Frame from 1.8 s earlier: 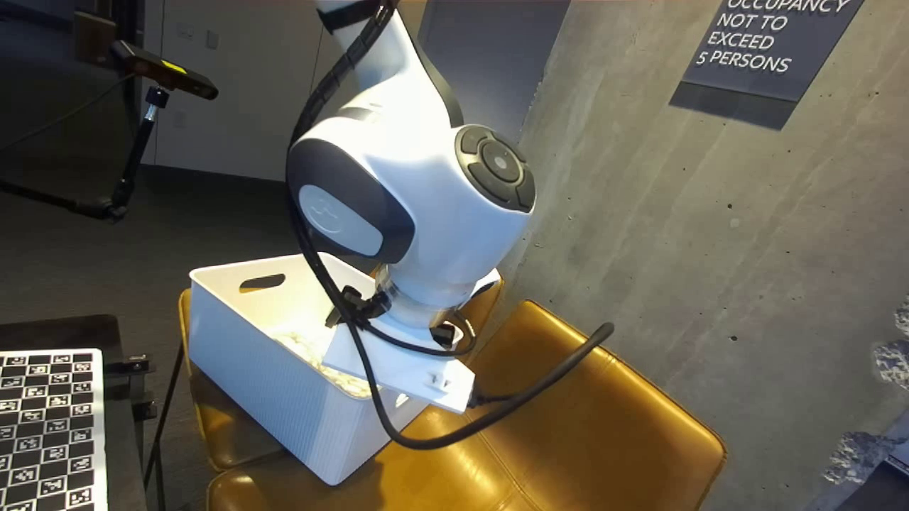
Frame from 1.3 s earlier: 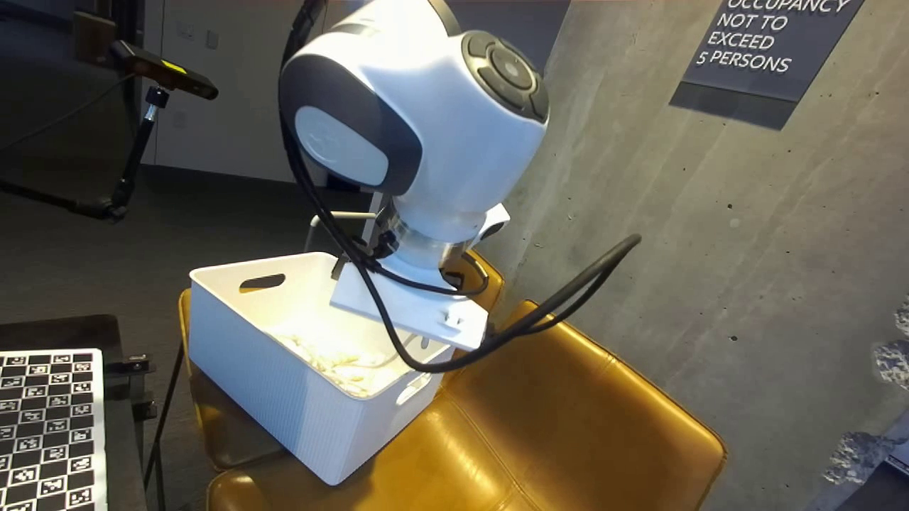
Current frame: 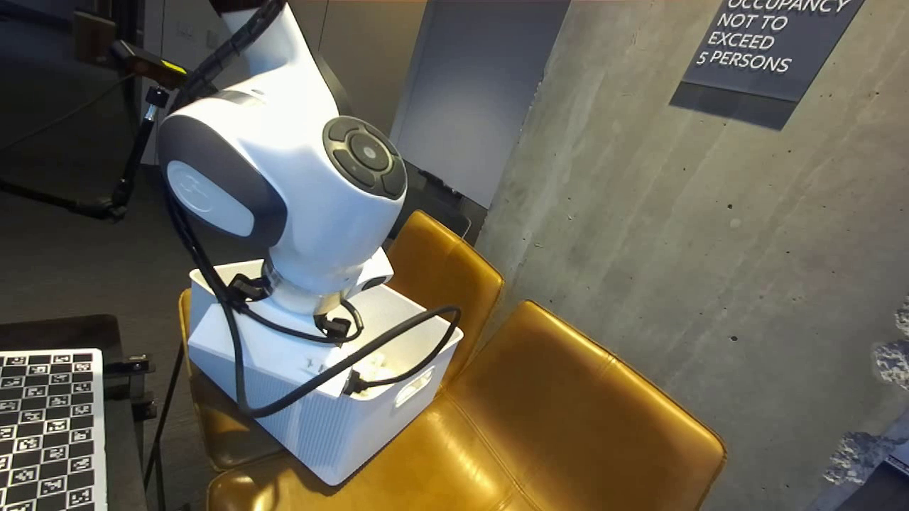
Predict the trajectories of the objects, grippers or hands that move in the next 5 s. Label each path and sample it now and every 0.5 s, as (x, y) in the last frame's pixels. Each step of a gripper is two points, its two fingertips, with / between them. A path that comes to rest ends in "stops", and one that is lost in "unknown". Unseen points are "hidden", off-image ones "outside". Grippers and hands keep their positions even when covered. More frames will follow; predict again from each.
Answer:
gripper: (304, 355)/(241, 331) (302, 369)/(239, 345) (303, 382)/(240, 358) (310, 392)/(248, 369) (311, 387)/(250, 364) (306, 371)/(242, 347) (296, 361)/(225, 336) (286, 356)/(208, 330) (300, 332)/(218, 305) (334, 256)/(247, 229) (376, 180)/(311, 157)

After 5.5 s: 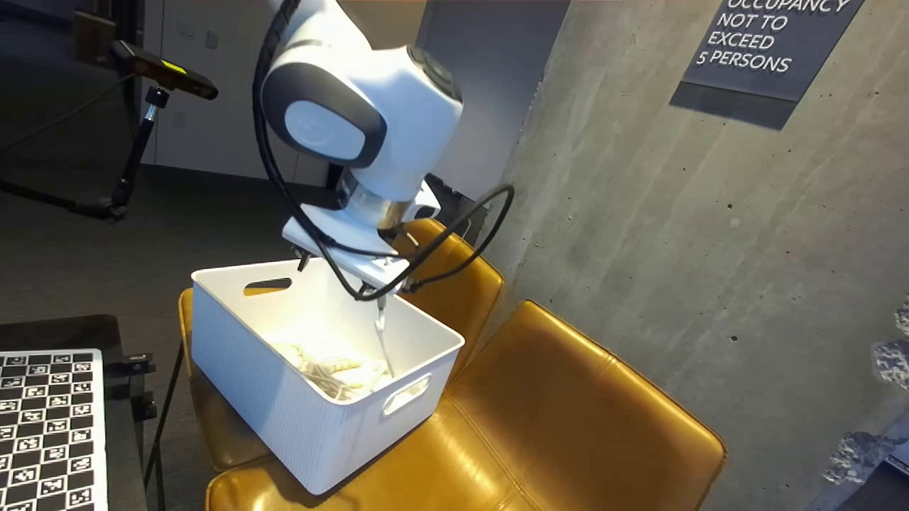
gripper: (356, 294)/(304, 268) (342, 360)/(291, 337) (350, 406)/(297, 399) (335, 392)/(311, 391) (347, 306)/(345, 306) (361, 260)/(353, 259) (356, 322)/(317, 312) (335, 281)/(285, 253) (318, 273)/(274, 231) (325, 331)/(287, 283) (337, 357)/(300, 308)

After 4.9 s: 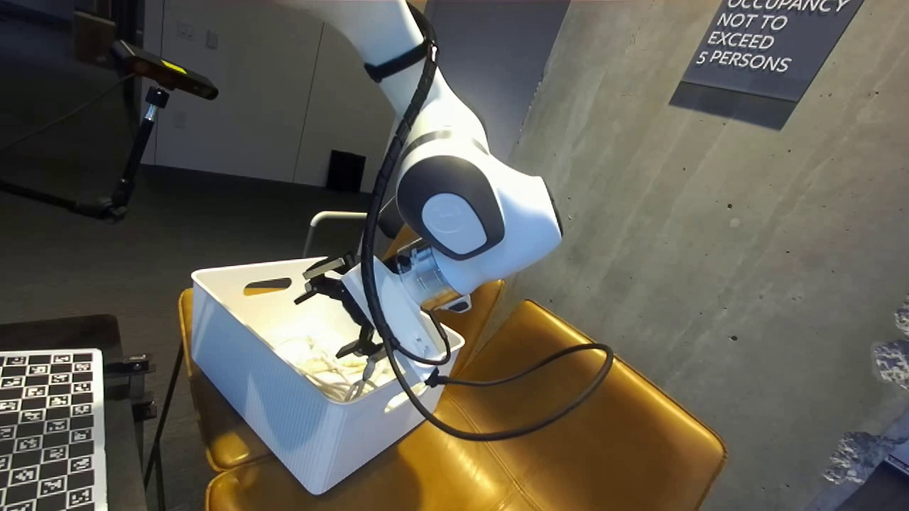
gripper: (336, 354)/(299, 305) (338, 376)/(301, 327) (337, 376)/(300, 329) (311, 382)/(262, 341) (295, 364)/(233, 328) (319, 390)/(250, 363) (322, 405)/(251, 381) (319, 380)/(252, 357) (316, 347)/(253, 326) (315, 353)/(251, 331) (317, 370)/(252, 346)

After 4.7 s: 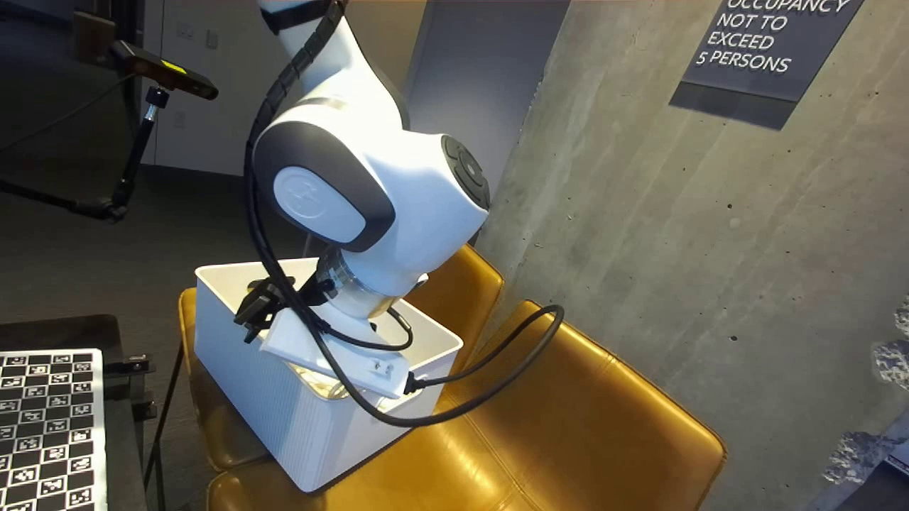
white rope with metal clip: (325, 369) (325, 369) (325, 369) (325, 369) hidden hidden hidden hidden hidden (313, 355) (308, 354)
gripper: (315, 363)/(251, 340) (321, 374)/(256, 350) (336, 375)/(270, 351) (337, 383)/(271, 358) (321, 401)/(253, 377) (320, 403)/(252, 379) (320, 401)/(252, 378) (310, 387)/(244, 364) (302, 381)/(236, 358) (289, 365)/(222, 343) (262, 340)/(193, 318)

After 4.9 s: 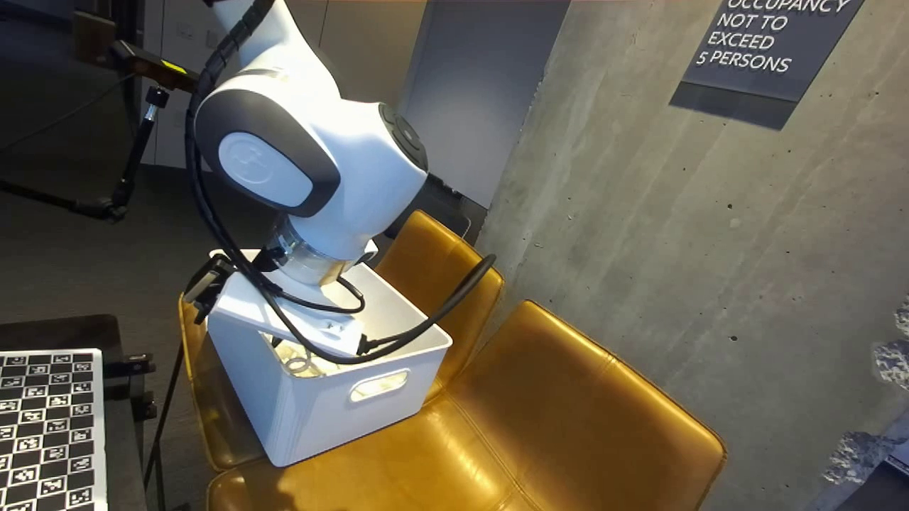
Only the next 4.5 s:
gripper: (271, 344)/(202, 322) (247, 341)/(178, 320) (253, 373)/(182, 355) (274, 388)/(201, 372) (278, 401)/(203, 383) (295, 390)/(219, 374) (319, 394)/(238, 379) (376, 312)/(301, 295) stops

